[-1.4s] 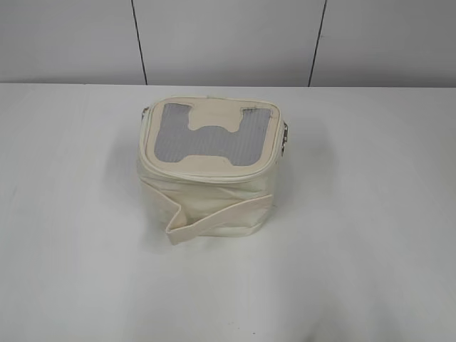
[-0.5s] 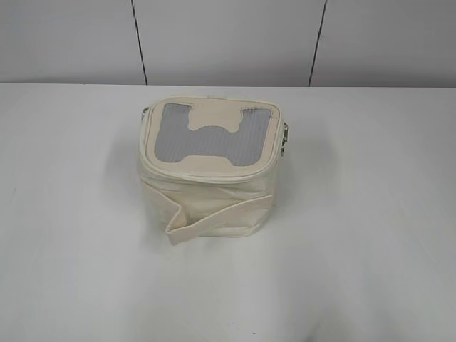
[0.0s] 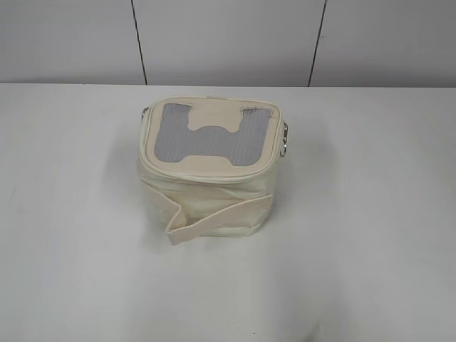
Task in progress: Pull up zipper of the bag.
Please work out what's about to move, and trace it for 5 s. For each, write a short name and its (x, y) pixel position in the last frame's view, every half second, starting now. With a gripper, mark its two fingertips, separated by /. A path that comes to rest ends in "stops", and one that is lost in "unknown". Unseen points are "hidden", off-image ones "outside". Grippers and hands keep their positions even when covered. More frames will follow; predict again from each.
metal zipper pull with ring: (144, 115) (144, 115) (144, 115) (144, 115) (142, 119) (141, 123) (141, 122) (142, 121) (135, 121) (127, 165) (204, 199)
robot's left gripper: outside outside outside outside (39, 62)/(59, 63) (87, 81)/(96, 88) (130, 121)/(139, 139) (145, 126)/(147, 133) (126, 131)/(126, 132) (112, 160)/(112, 160) (211, 225)/(211, 227)
robot's right gripper: outside (324, 68)/(347, 59) (197, 61)/(212, 57) (187, 109)/(195, 106) (190, 110)/(191, 110) stops

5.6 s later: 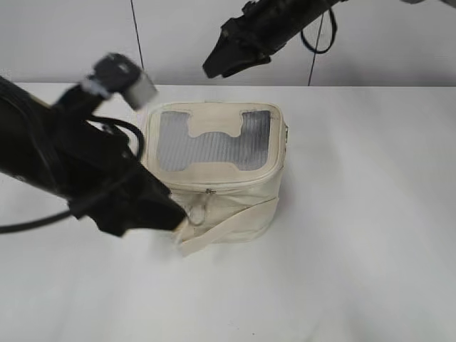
cream fabric bag with mesh lid: (212, 172) (212, 172) (212, 172) (212, 172) (212, 172) (212, 172) (212, 172) (218, 170) (223, 168) stops
metal zipper pull with ring: (199, 210) (211, 209) (213, 209) (213, 208) (215, 204) (217, 203) (217, 203) (227, 200) (234, 196) (227, 197) (219, 198)
metal zipper pull with ring: (286, 140) (286, 140) (286, 140) (286, 140) hidden hidden (288, 152) (293, 181) (263, 198) (246, 198) (229, 199)
robot's left gripper: (167, 195)/(180, 218) (165, 78)/(178, 84) (239, 78)/(249, 82) (249, 111)/(257, 117) (252, 114)/(253, 115) (252, 114)/(253, 115) (252, 113)/(253, 114) (253, 111)/(254, 112) (265, 108)/(266, 108) (258, 101)/(268, 104) (201, 35)/(215, 37)
robot's right gripper: (209, 71)/(222, 73) (315, 97)/(327, 102) (314, 146)/(331, 146) (307, 154)/(323, 153) (275, 159)/(292, 154) (269, 152)/(282, 148) (279, 161)/(279, 161) (302, 191)/(303, 191) (225, 212)/(225, 212) (191, 241)/(208, 235) (292, 253)/(326, 240)

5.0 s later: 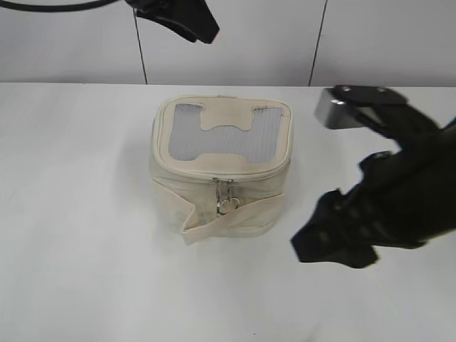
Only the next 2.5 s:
robot's left gripper: (201, 35)/(215, 37) outside outside stops
robot's right gripper: (292, 253)/(326, 240) outside stops

